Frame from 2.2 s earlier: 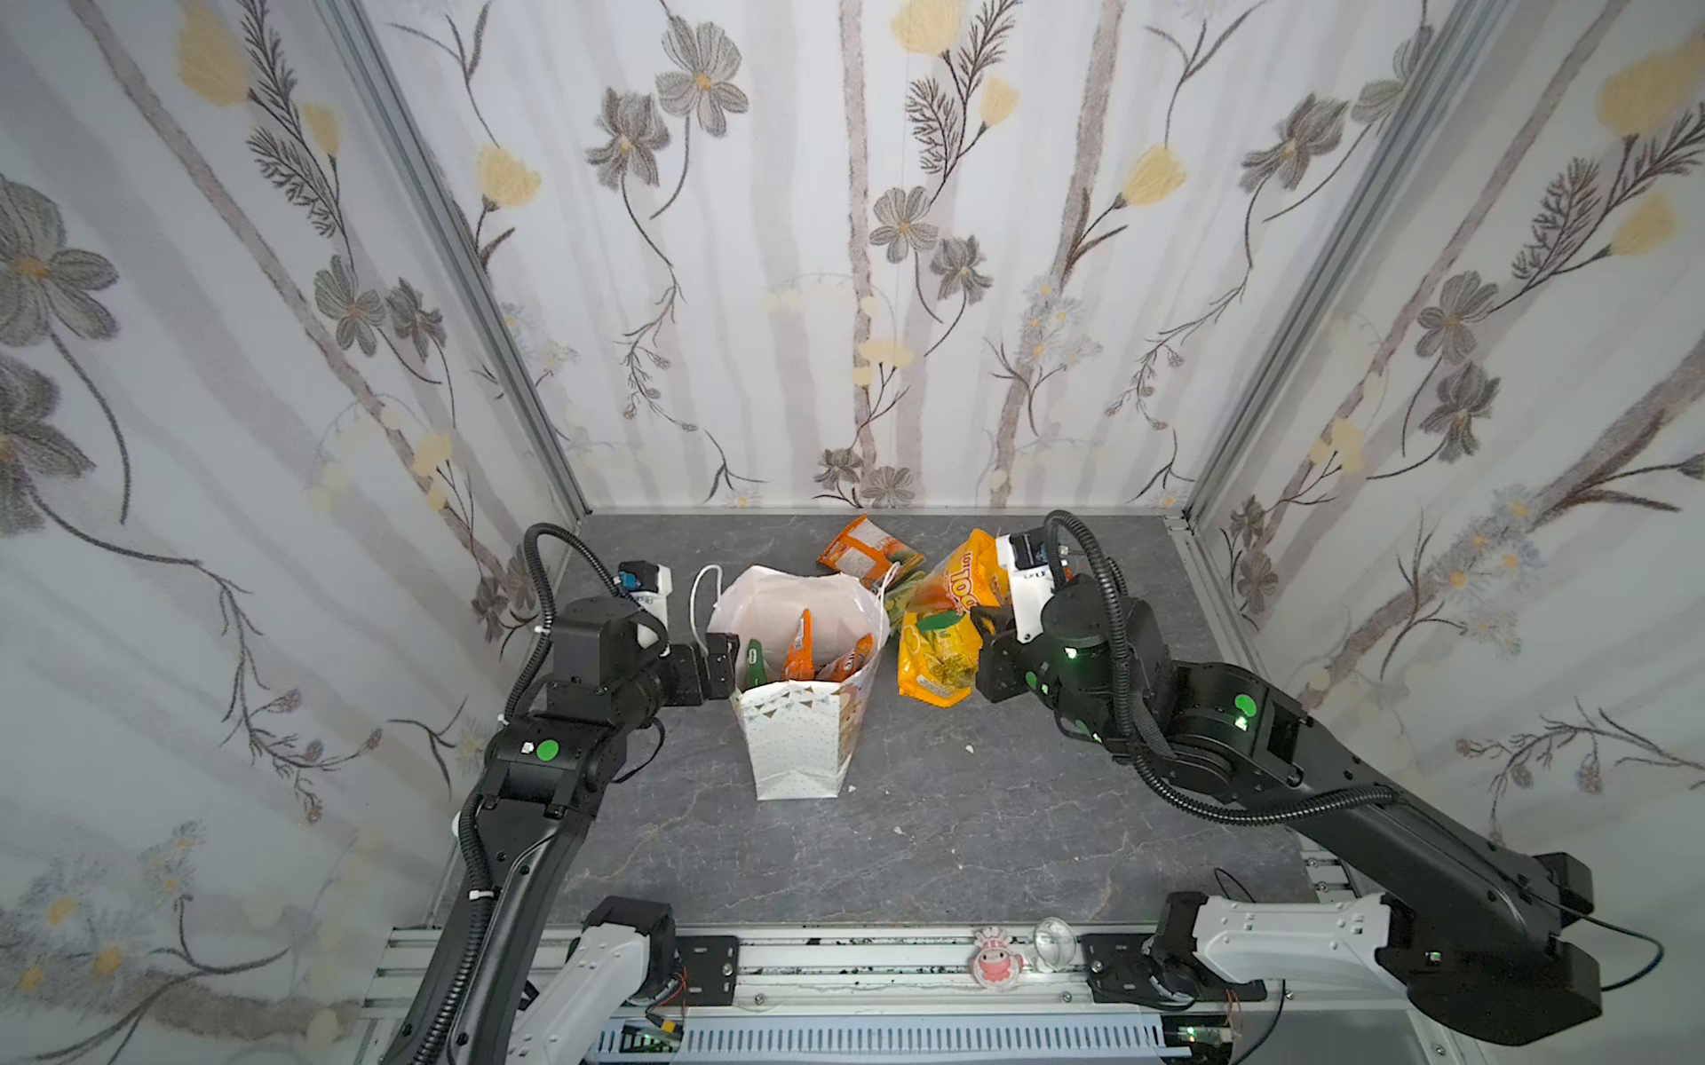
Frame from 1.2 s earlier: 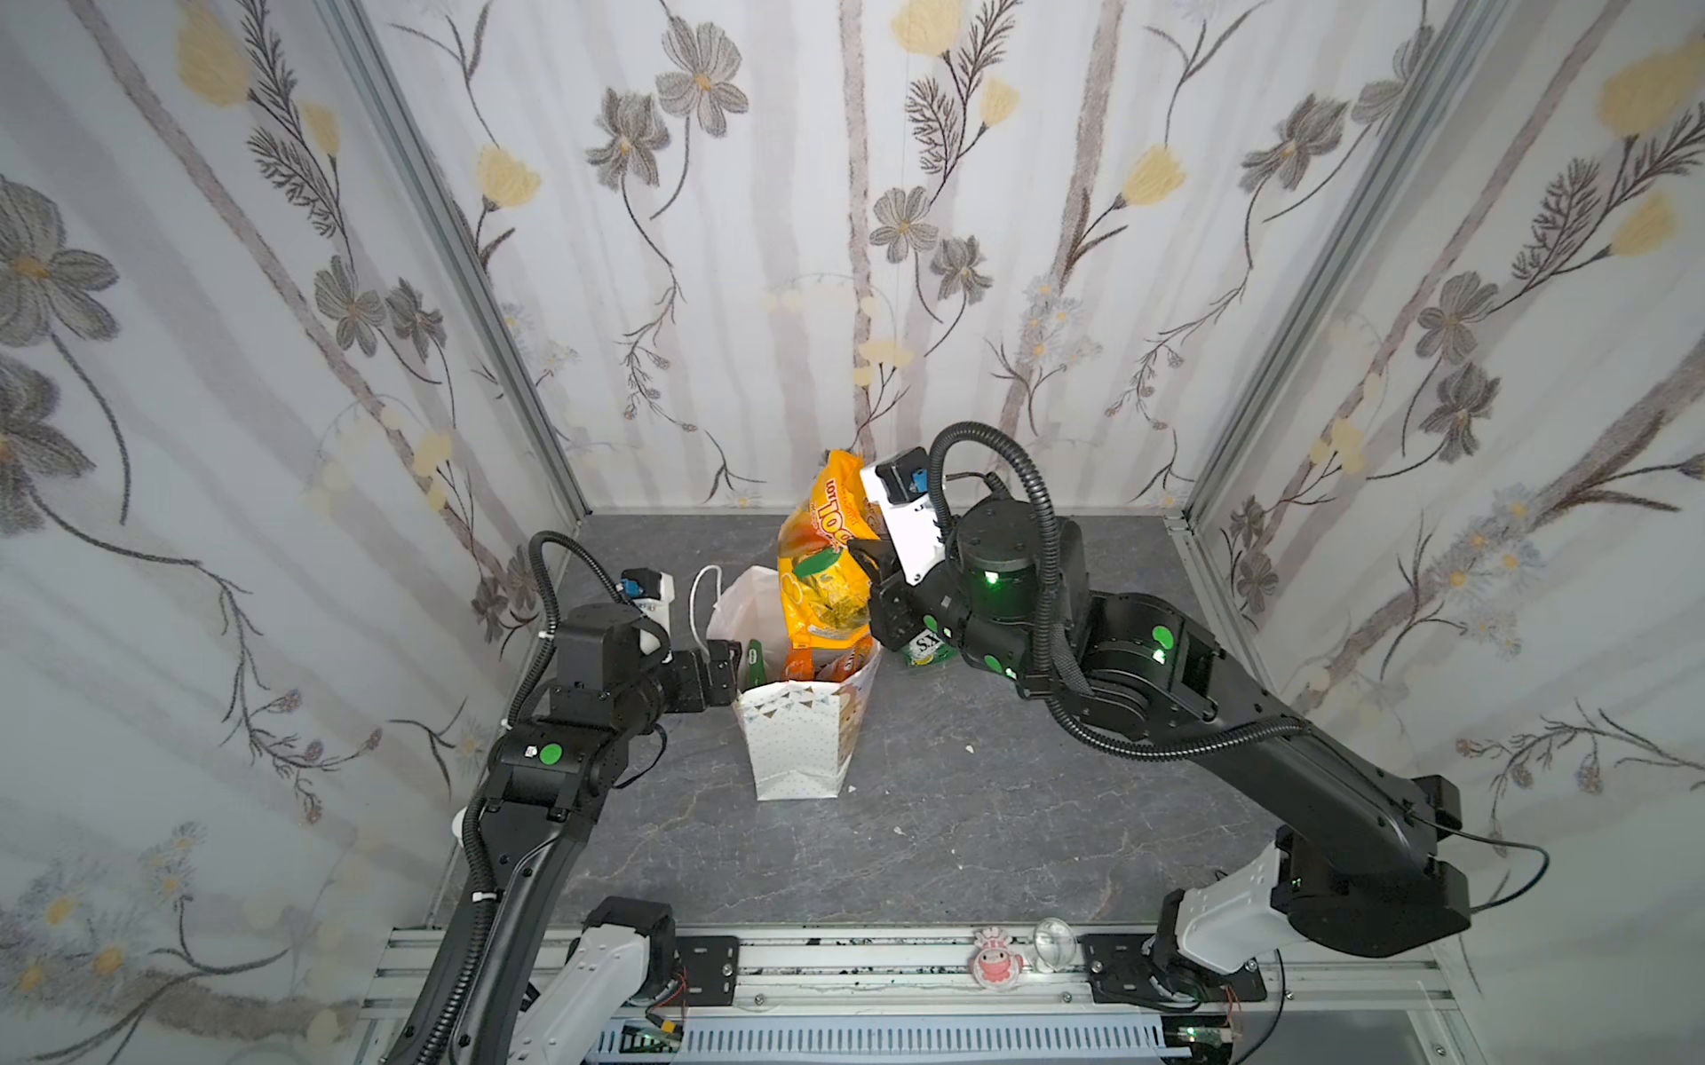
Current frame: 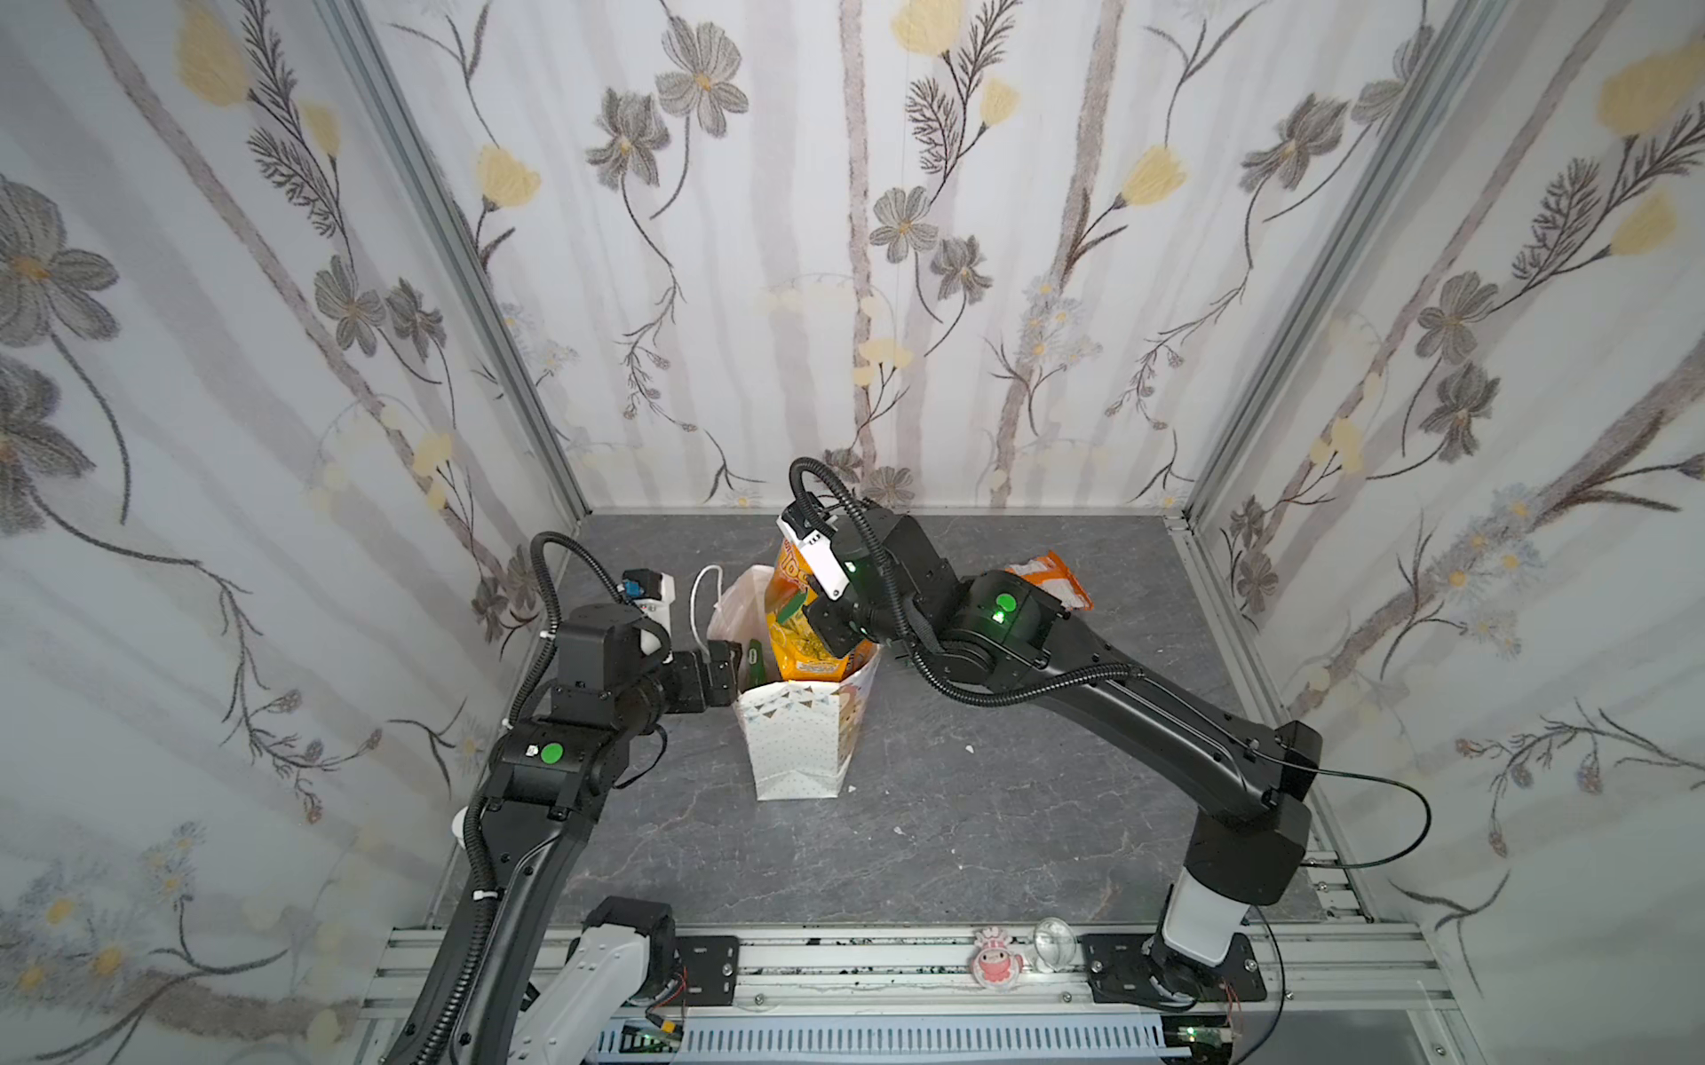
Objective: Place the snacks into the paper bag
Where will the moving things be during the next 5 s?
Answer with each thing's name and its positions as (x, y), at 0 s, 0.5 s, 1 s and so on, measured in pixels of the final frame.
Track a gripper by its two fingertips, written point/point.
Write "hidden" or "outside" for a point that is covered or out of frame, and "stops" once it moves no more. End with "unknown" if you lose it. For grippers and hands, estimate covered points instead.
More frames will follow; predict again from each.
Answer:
yellow snack pouch: (810, 618) (792, 630) (787, 633) (785, 635) (794, 649) stops
left gripper: (743, 658)/(743, 668) (740, 660)/(740, 670) (738, 657)/(738, 668) (739, 654)/(739, 665) (743, 649)/(743, 660) (741, 647)/(741, 658) (730, 629)/(730, 640) (718, 608)/(719, 619) (707, 590)/(710, 601) (727, 613)/(730, 623) (725, 618)/(725, 629)
right gripper: (802, 588)/(807, 599) (790, 606)/(796, 614) (785, 610)/(797, 612) (783, 604)/(808, 592) (786, 582)/(816, 571) (800, 578)/(832, 563) (907, 593)/(929, 576) (1018, 611)/(1030, 592) (990, 626)/(1011, 600) (971, 630)/(992, 606) (958, 615)/(974, 594)

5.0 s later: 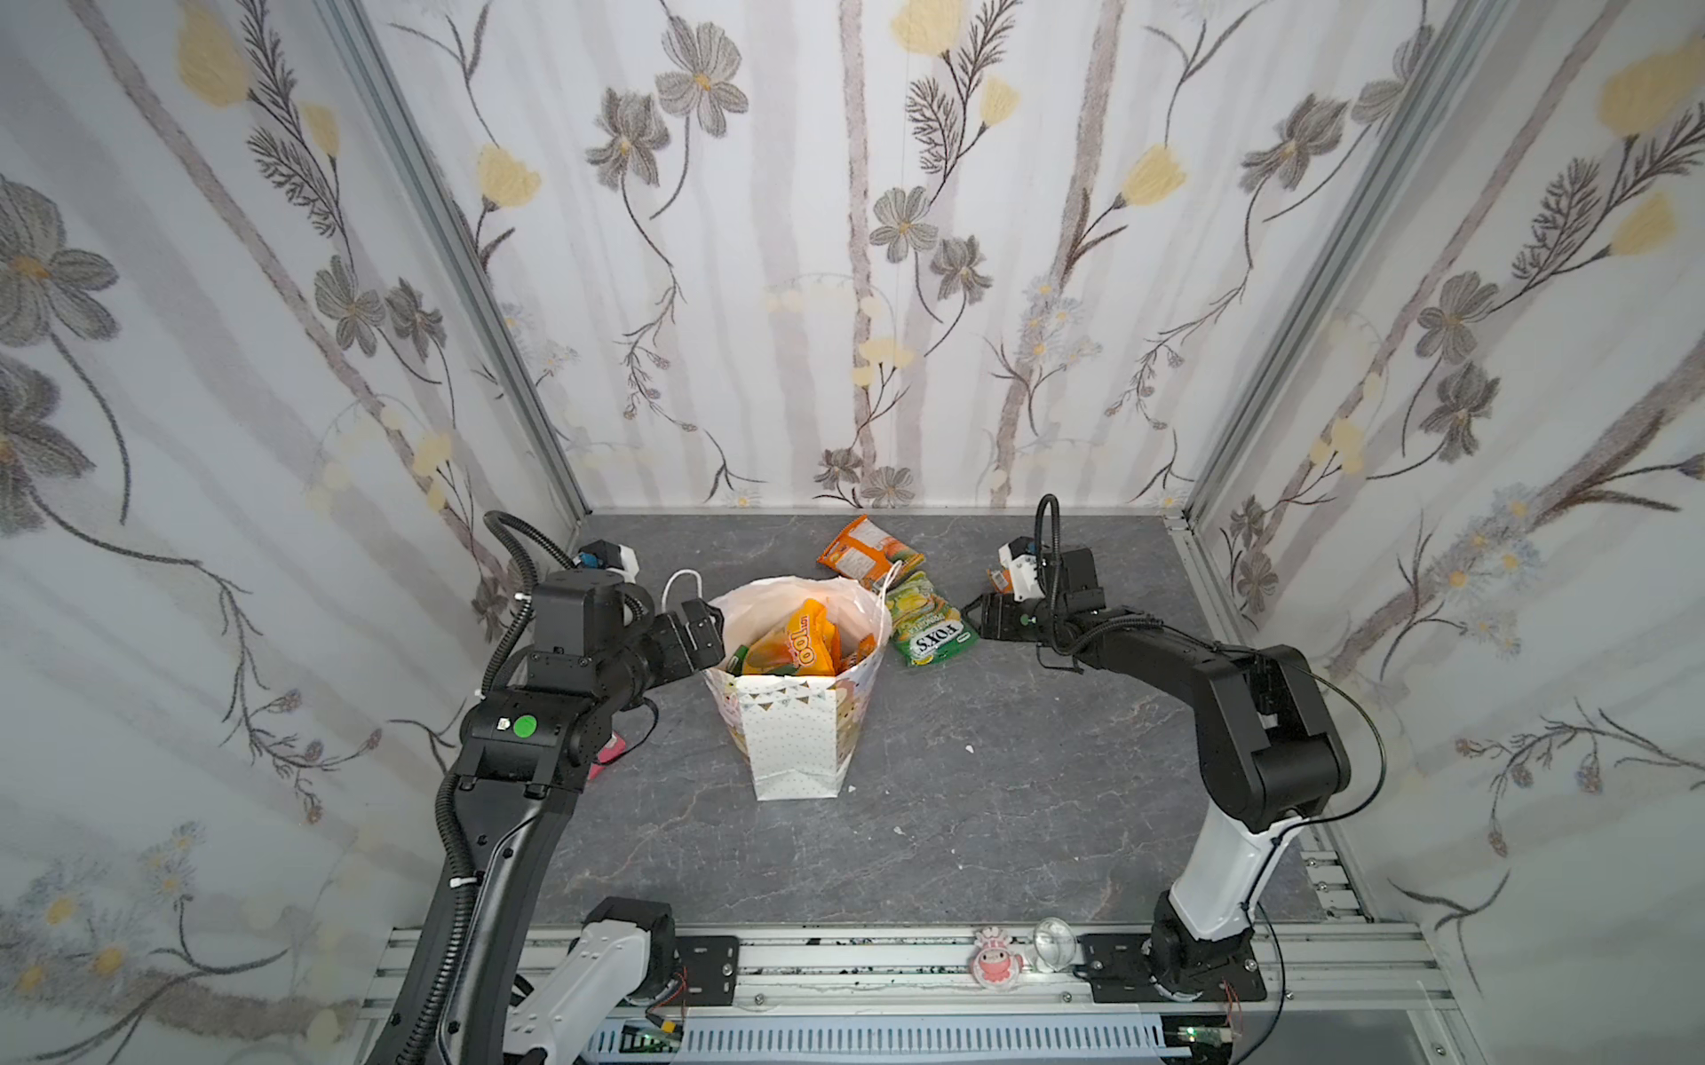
green Fox's candy bag: (927, 620) (926, 620) (924, 621) (924, 624) (924, 630) (933, 664) (943, 684) (956, 655) (959, 626) (949, 605) (893, 570)
right gripper: (959, 615)/(975, 594) (947, 617)/(963, 596) (944, 626)/(957, 610) (948, 628)/(953, 623) (957, 639)/(962, 633) (972, 674)/(978, 668) (972, 674)/(978, 668) (967, 634)/(972, 628) (975, 588)/(980, 583) (965, 561)/(970, 556) (899, 515)/(905, 507)

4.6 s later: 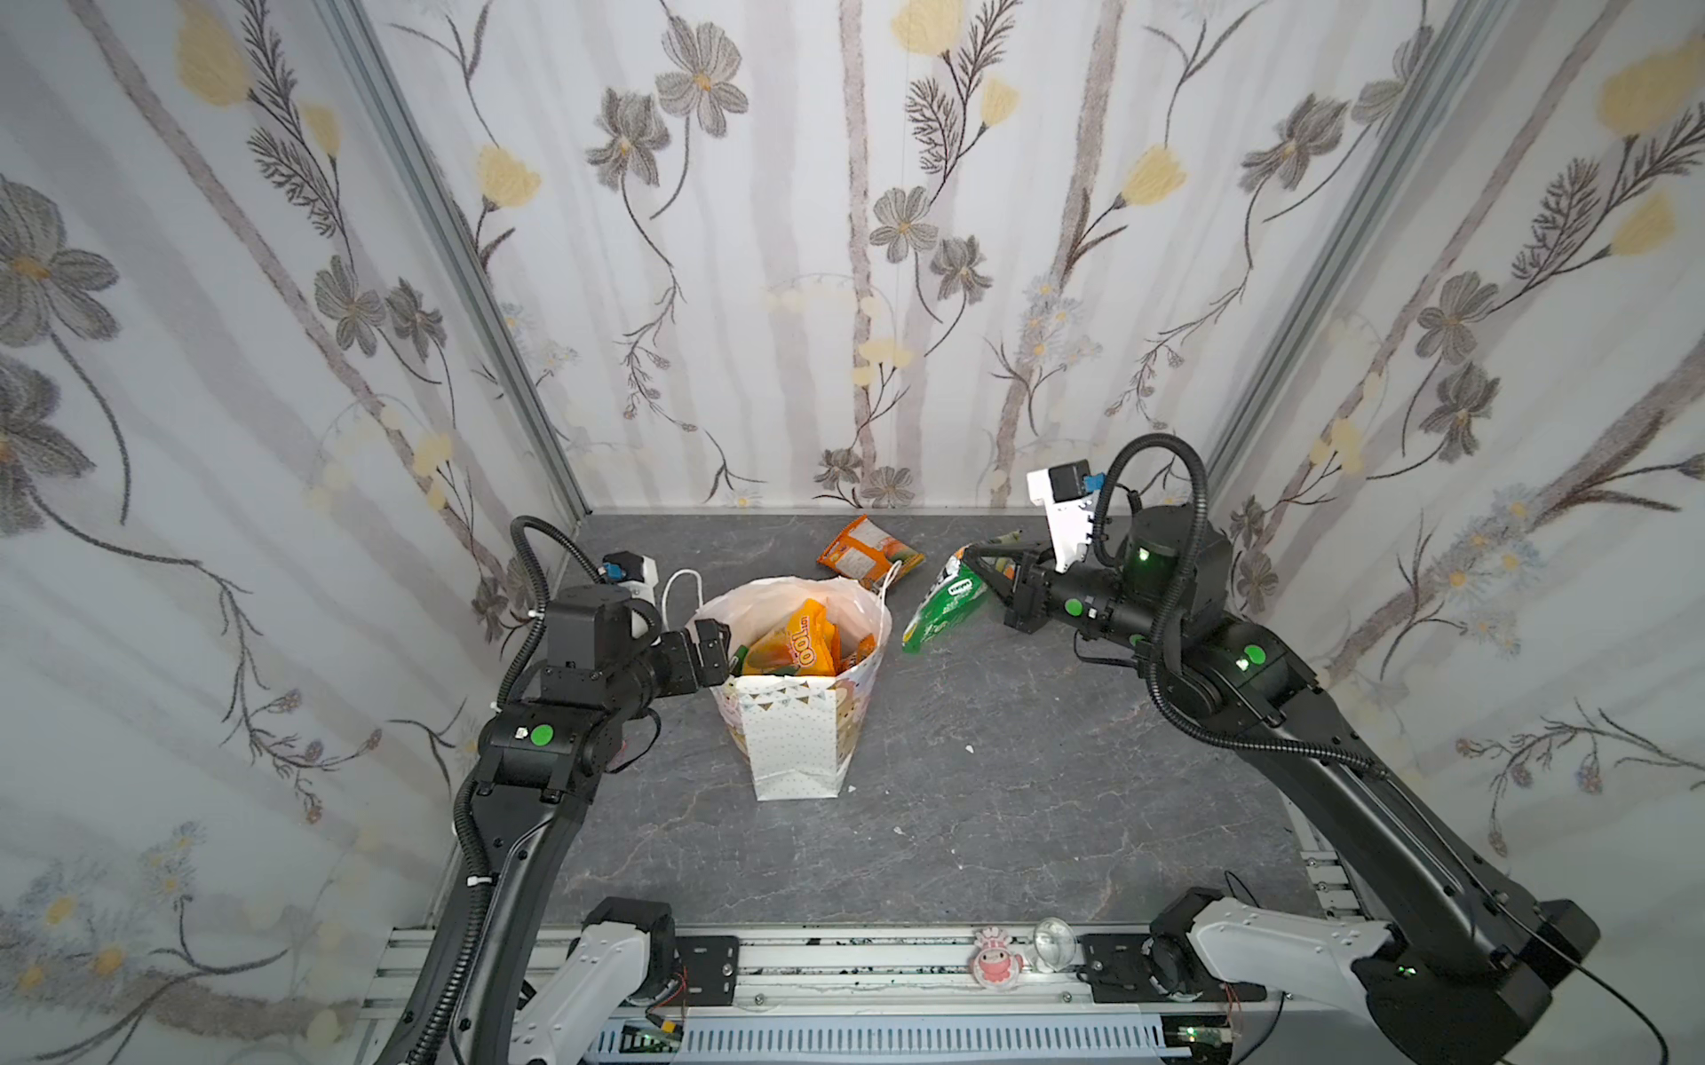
green Fox's candy bag: (946, 599) (874, 559) (806, 583) (780, 618) (773, 627) (786, 626) (808, 624) (785, 642) (770, 644) stops
right gripper: (962, 554)/(967, 548) (877, 501)/(882, 493) (801, 519)/(807, 514) (773, 559)/(778, 553) (767, 566)/(773, 561) (787, 571)/(792, 566) (817, 581)/(823, 575) (805, 625)/(816, 614) (809, 608)/(830, 592) (851, 590)/(874, 577) (1024, 600)/(1041, 594)

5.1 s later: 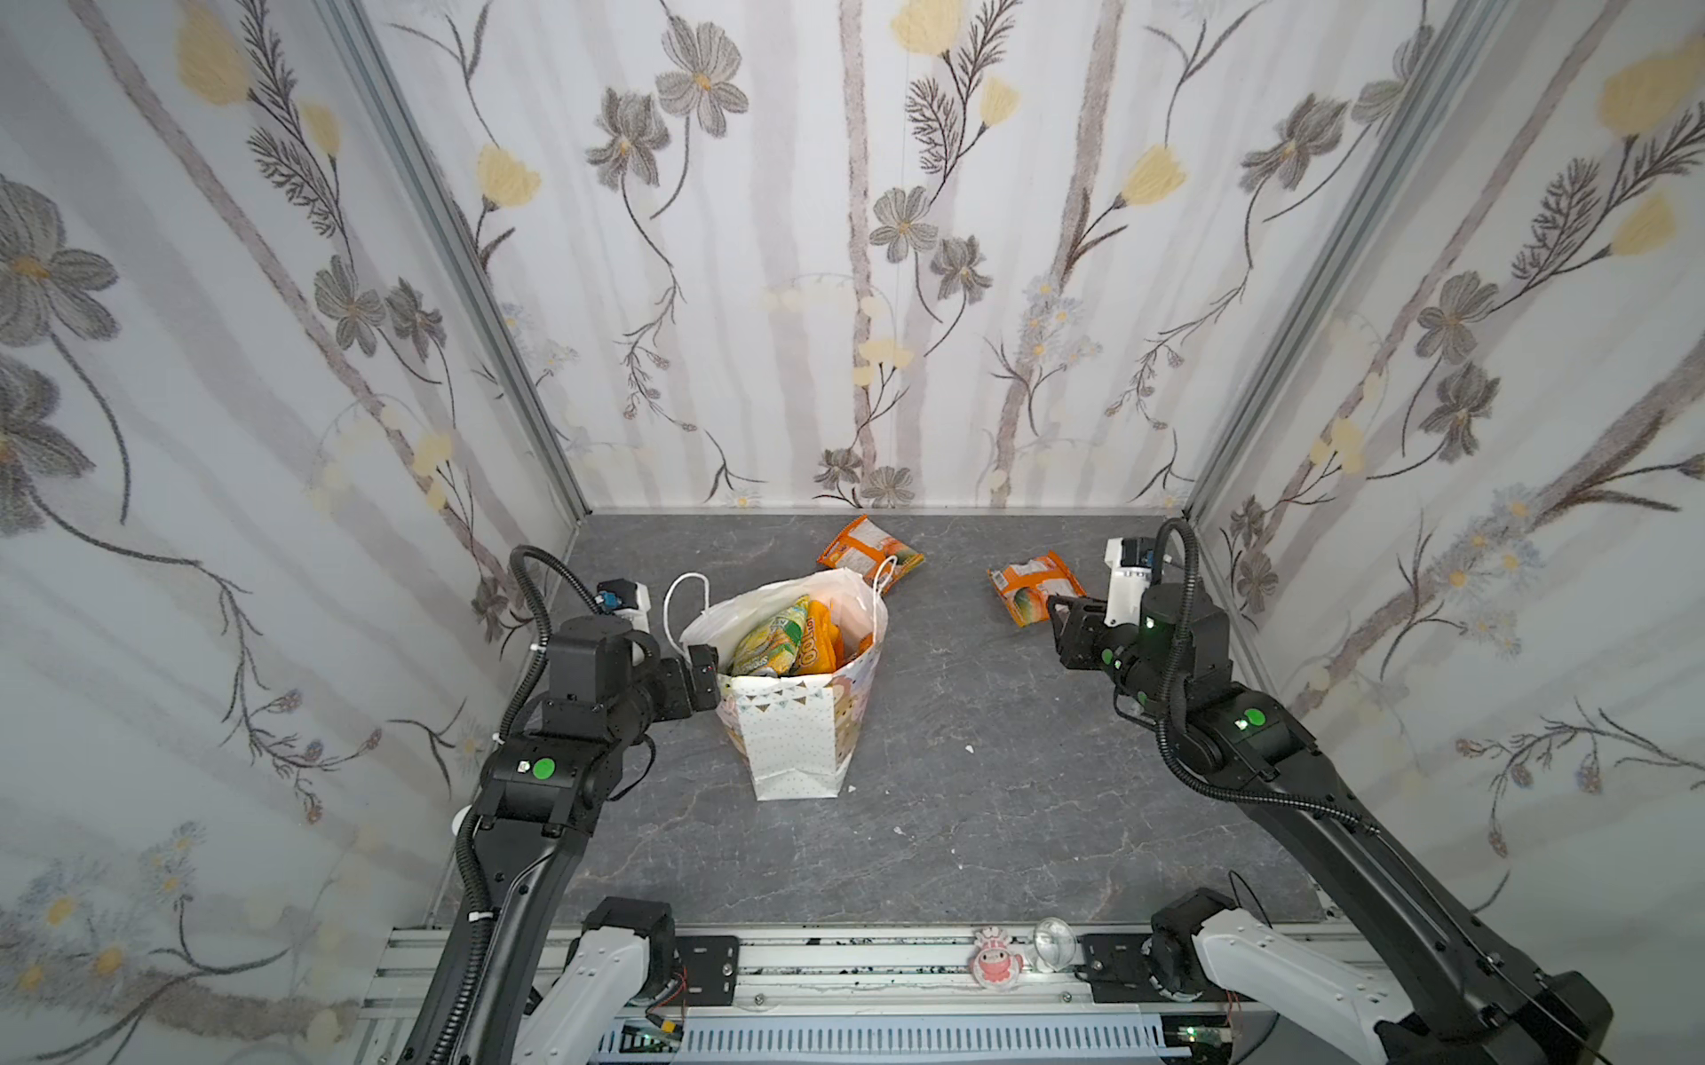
right gripper: (1047, 602)/(1063, 596) (1048, 659)/(1067, 651) (1033, 656)/(1054, 648) (1015, 637)/(1037, 628) (996, 628)/(1020, 614) (992, 626)/(1017, 608) (986, 617)/(1013, 598) (989, 614)/(1015, 594) (992, 611)/(1014, 592) stops

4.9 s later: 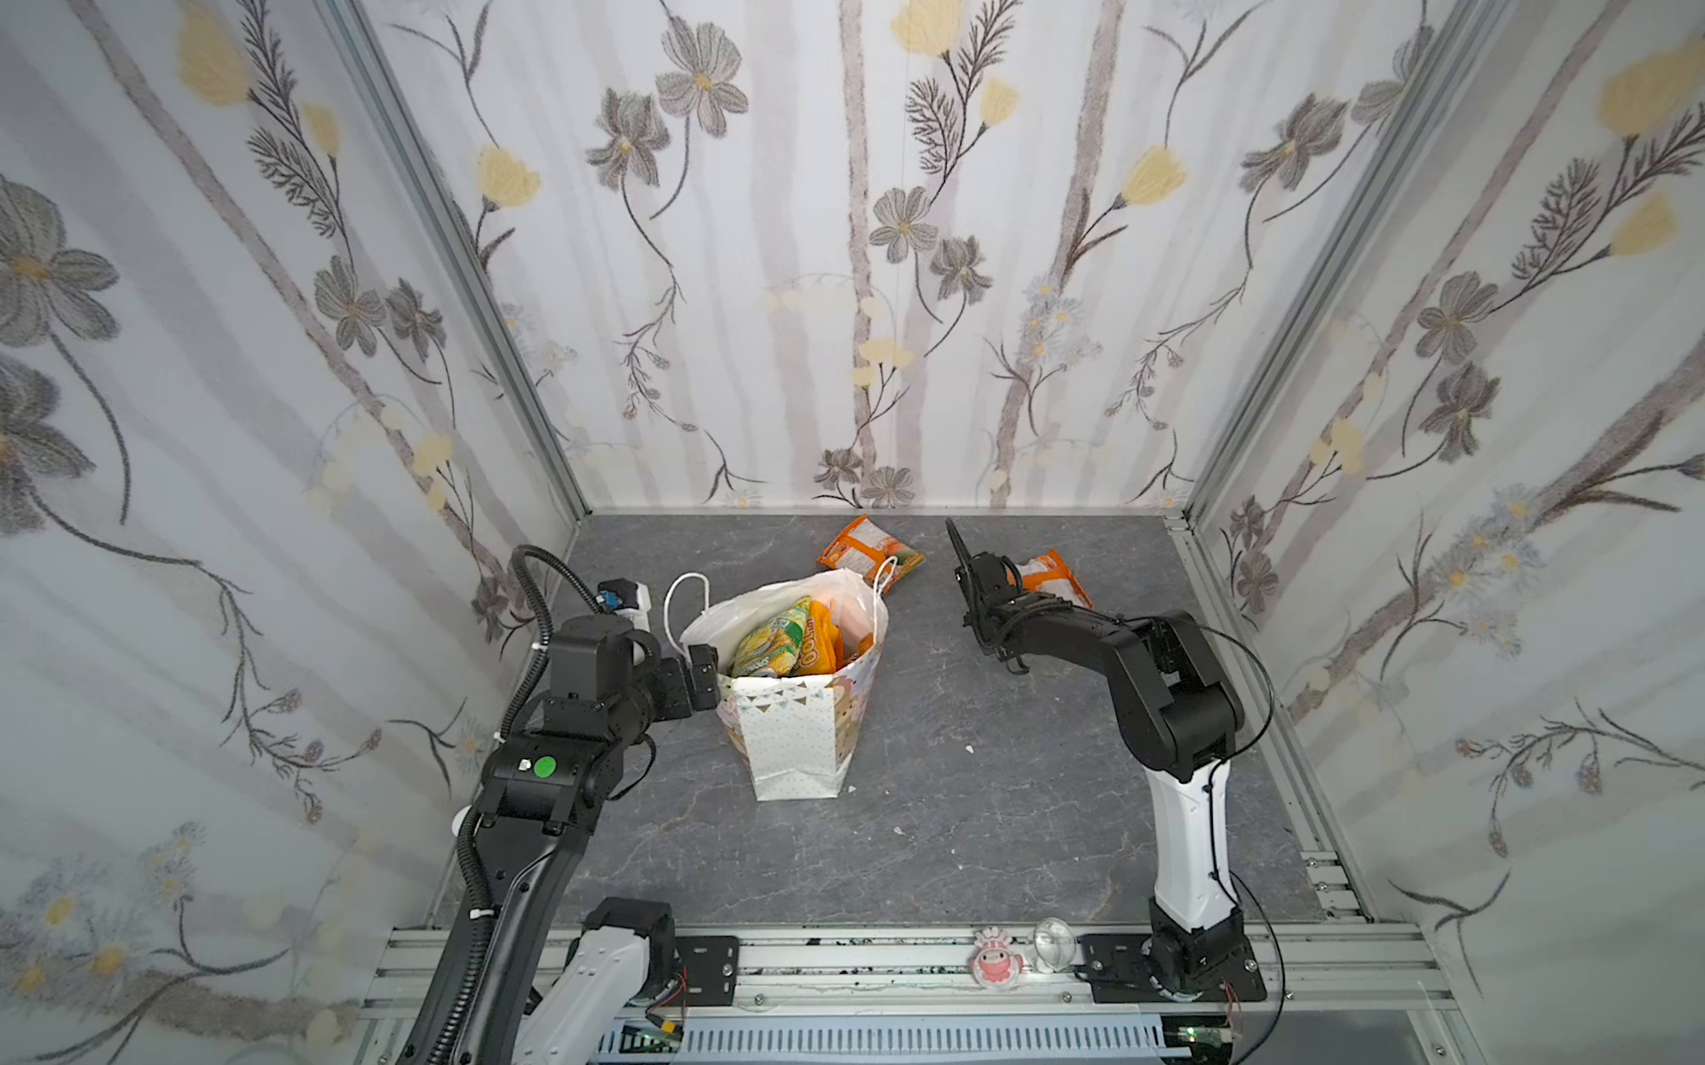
orange snack packet: (1044, 588) (1040, 586) (1028, 590) (1007, 614) (1000, 603) (989, 572) (965, 544) (923, 538) (865, 551) (828, 591) (827, 605)
right gripper: (1002, 602)/(1010, 594) (999, 602)/(1007, 594) (1003, 606)/(1011, 598) (1002, 612)/(1010, 604) (997, 593)/(1005, 587) (987, 554)/(995, 548) (959, 520)/(967, 515) (911, 515)/(919, 510) (846, 528)/(851, 523) (807, 561)/(813, 556) (809, 578)/(817, 572)

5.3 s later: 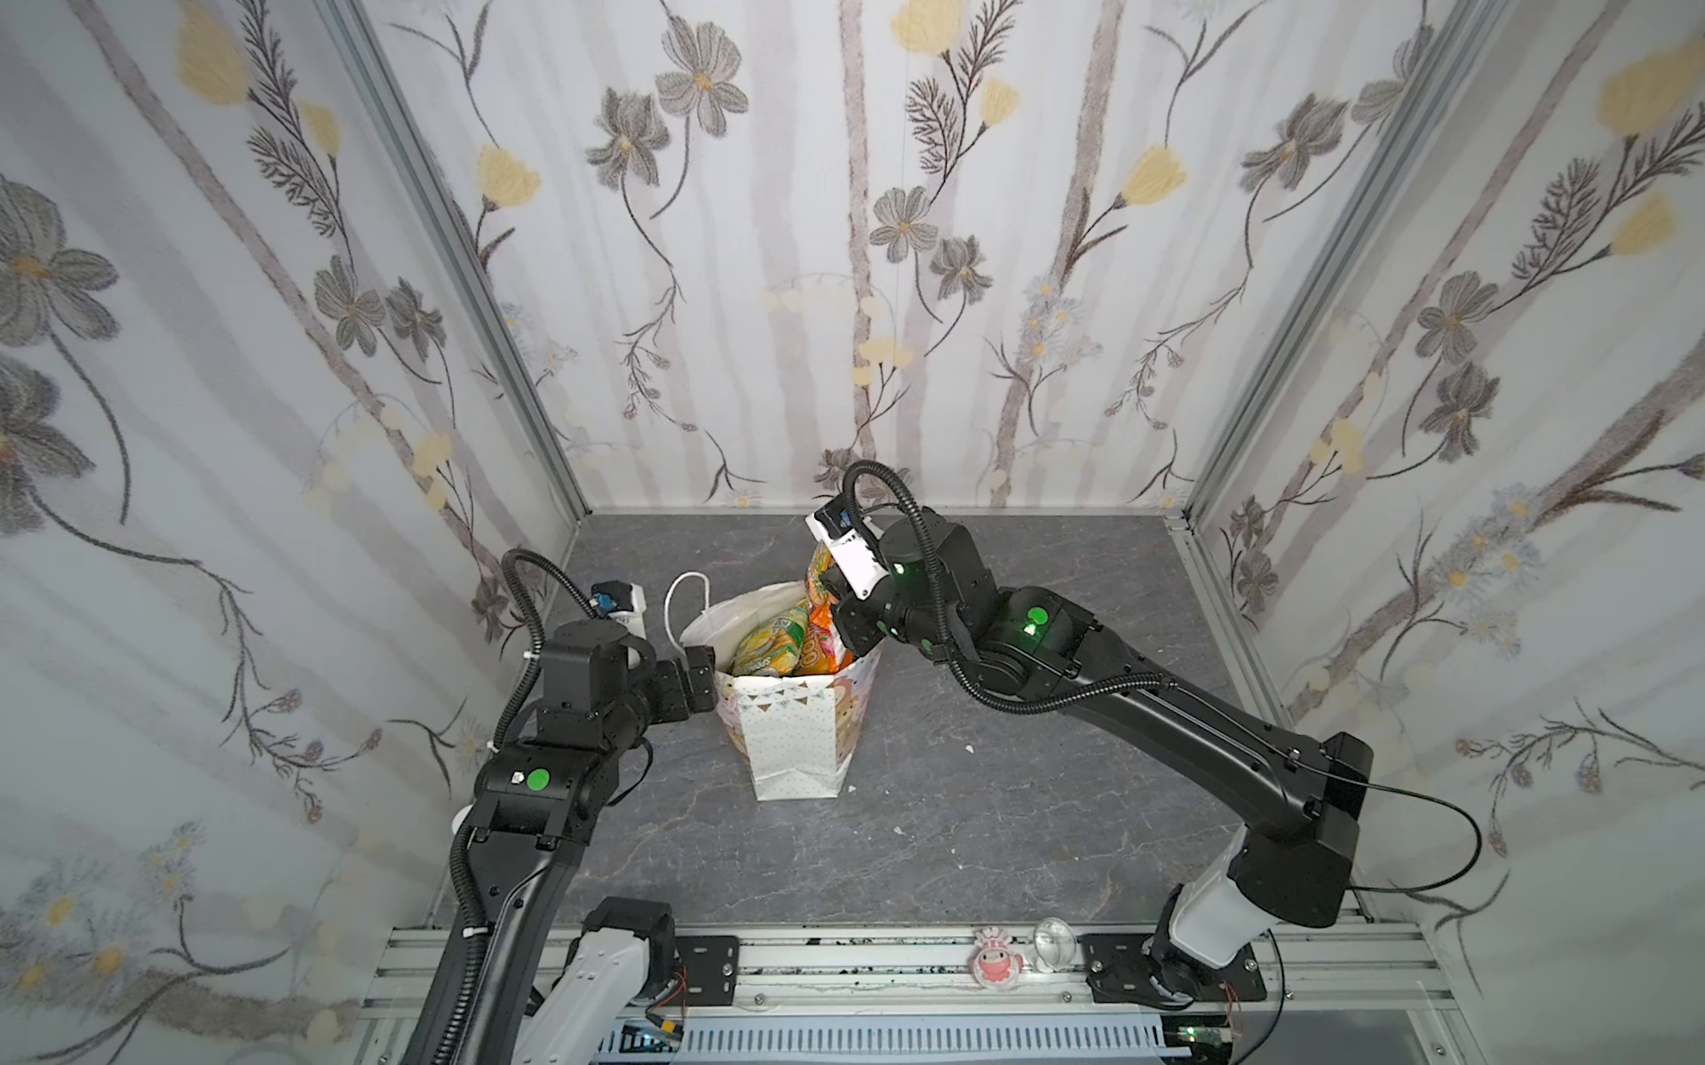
orange snack packet: (834, 610) (838, 614) (833, 617) (827, 616) (813, 626) (798, 638) stops
right gripper: (821, 586)/(828, 580) (821, 601)/(833, 589) (795, 619)/(825, 595) (810, 597)/(832, 586) (796, 610)/(815, 598) (779, 647)/(798, 634) (771, 652)/(790, 639) (767, 651)/(788, 639) (762, 647)/(783, 636) (778, 540)/(802, 535) (898, 562)/(922, 551)

